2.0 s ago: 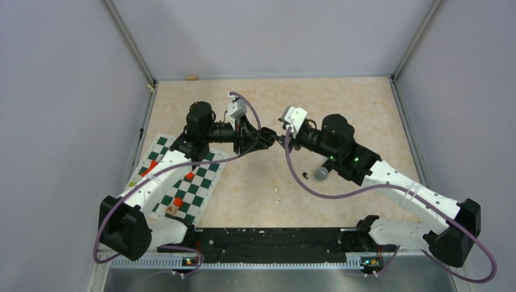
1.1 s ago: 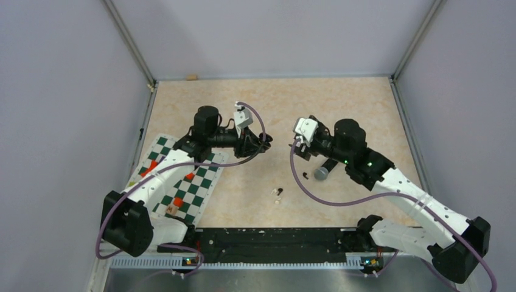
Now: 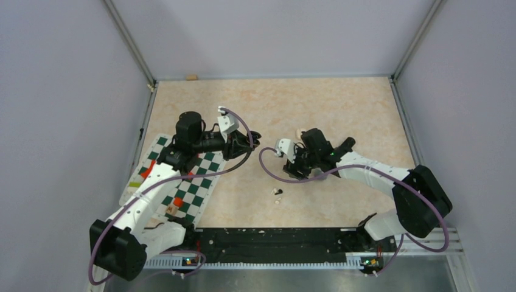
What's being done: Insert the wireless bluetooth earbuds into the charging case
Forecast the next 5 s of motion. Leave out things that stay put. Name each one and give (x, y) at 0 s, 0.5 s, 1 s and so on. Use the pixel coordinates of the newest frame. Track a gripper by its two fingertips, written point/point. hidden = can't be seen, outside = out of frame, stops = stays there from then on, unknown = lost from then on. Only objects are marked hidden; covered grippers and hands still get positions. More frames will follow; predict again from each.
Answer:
robot's right gripper: (290, 175)/(294, 162) (302, 166)/(307, 155) (305, 166)/(309, 156) (291, 180)/(293, 168) (285, 188)/(283, 176) (280, 192)/(277, 182) (280, 195)/(278, 188) (280, 196)/(278, 190) (279, 194)/(278, 190) stops

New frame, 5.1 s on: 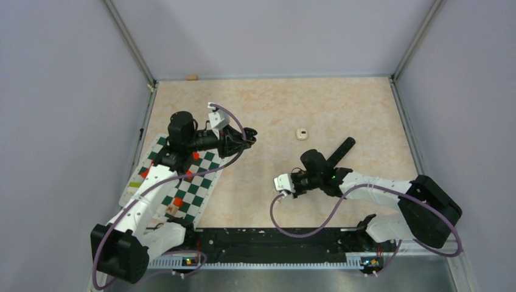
robot's right gripper: (280, 188)/(280, 187) (284, 173)/(284, 172) (285, 165)/(286, 160) (286, 156)/(291, 146) (288, 165)/(293, 150) (283, 167)/(288, 147) (283, 161)/(290, 142) (288, 160)/(292, 141) (291, 172)/(290, 159) (287, 164)/(287, 156) (290, 162)/(289, 156)

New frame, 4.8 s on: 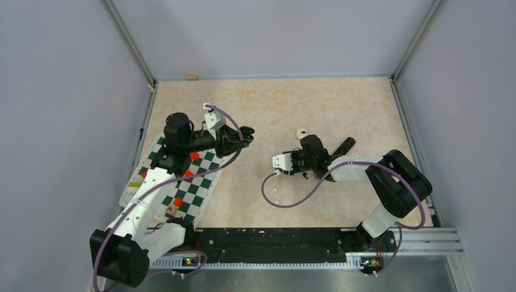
black charging case: (247, 133) (247, 133) (247, 133) (247, 133) (252, 138) (258, 144) (261, 147) (263, 149) (264, 151) stops
first black earbud: hidden hidden hidden hidden (281, 140) (281, 143) (281, 145) (273, 150) (269, 155) (267, 156) (265, 156)
robot's left gripper: (246, 138)/(248, 143) (247, 138)/(248, 143) (247, 138)/(248, 143) (247, 138)/(248, 143) (250, 144)/(252, 149) (256, 148)/(257, 154) (259, 152)/(260, 158) (261, 153)/(261, 159) (262, 156)/(262, 162) stops
robot's right gripper: (288, 163)/(287, 156) (290, 162)/(290, 156) (287, 159)/(287, 156) (286, 154)/(286, 152) (283, 143)/(284, 140) (284, 144)/(284, 141) (284, 147)/(284, 144) (276, 154)/(275, 151) (271, 156)/(271, 154) (268, 156)/(268, 154) (267, 156)/(267, 154)

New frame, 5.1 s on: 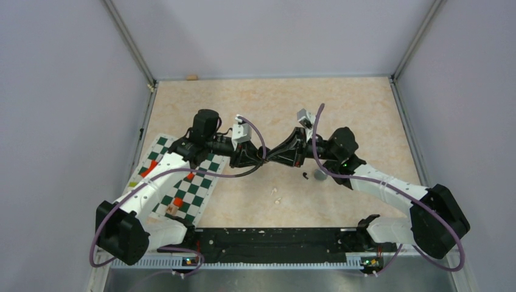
black charging case: (264, 153) (264, 153) (263, 154) (262, 155) (262, 154) (259, 149) (245, 131) (236, 132) (240, 145) (245, 154) (251, 163)
robot's left gripper: (263, 158)/(263, 163) (263, 158)/(263, 164) (263, 159)/(263, 165) (262, 159)/(262, 165) (262, 159)/(262, 165) (261, 155)/(261, 161) (250, 137)/(252, 142) (240, 137)/(242, 142) (244, 149)/(244, 154) (252, 163)/(252, 170) (253, 166)/(252, 172)
robot's right gripper: (266, 156)/(266, 154) (265, 157)/(265, 154) (263, 157)/(263, 155) (262, 156)/(262, 154) (261, 154)/(262, 151) (259, 153)/(260, 145) (283, 147)/(288, 120) (295, 161)/(303, 138) (298, 165)/(303, 150) (304, 168)/(308, 155) (308, 174)/(310, 161)

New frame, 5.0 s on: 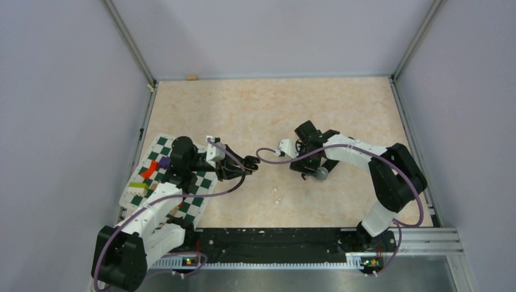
robot's right gripper: (307, 174)/(310, 160) (303, 176)/(305, 164) (298, 185)/(299, 173) (293, 172)/(295, 161) (302, 179)/(304, 157) (301, 179)/(303, 158) (295, 179)/(299, 158) (294, 177)/(299, 156) (283, 160)/(285, 131) (259, 168)/(261, 141) (252, 171)/(255, 144)

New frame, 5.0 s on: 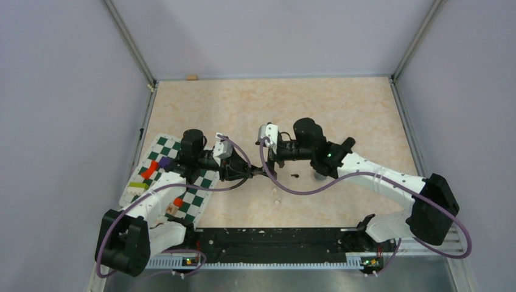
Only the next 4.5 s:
robot's right gripper: (252, 171)/(255, 144) (254, 164)/(259, 137) (261, 156)/(269, 129) (285, 160)/(289, 140) (294, 171)/(299, 164) (297, 172)/(302, 165) (295, 177)/(300, 172) stops

